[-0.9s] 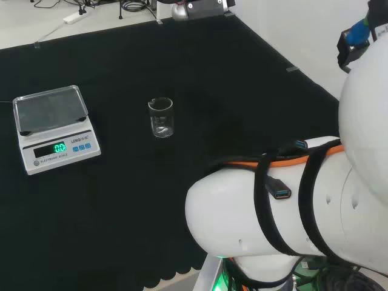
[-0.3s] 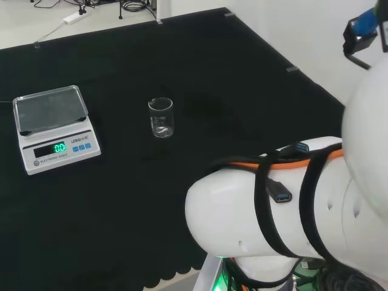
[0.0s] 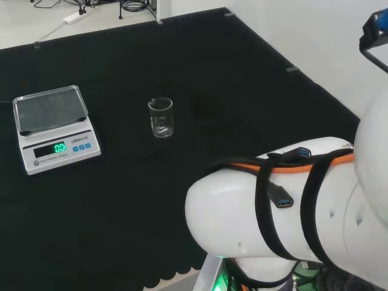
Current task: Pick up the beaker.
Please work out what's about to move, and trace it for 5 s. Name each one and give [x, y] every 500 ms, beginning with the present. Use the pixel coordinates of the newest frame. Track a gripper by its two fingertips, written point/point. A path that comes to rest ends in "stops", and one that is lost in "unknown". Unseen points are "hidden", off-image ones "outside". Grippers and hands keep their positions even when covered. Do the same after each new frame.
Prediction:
robot gripper: outside outside [175, 18]/[180, 0] [162, 39]/[168, 2] [145, 63]/[150, 22] [136, 78]/[139, 36] [128, 88]/[130, 46] [128, 99]/[130, 61] [136, 110]/[138, 73] [139, 120]/[141, 84] [138, 129]/[141, 93]

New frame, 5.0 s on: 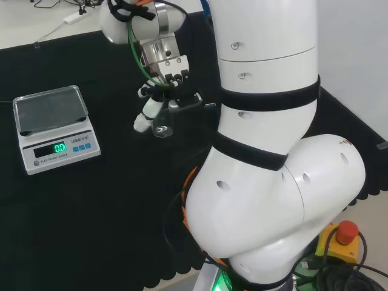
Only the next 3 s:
clear glass beaker: [161, 118] [161, 118] [161, 118] [160, 119] [160, 120] [159, 115] [157, 100]
robot gripper: [138, 129]/[141, 93] [138, 133]/[139, 97] [138, 138]/[137, 102] [144, 138]/[142, 107] [151, 139]/[146, 112] [154, 133]/[148, 109] [153, 120]/[145, 95]

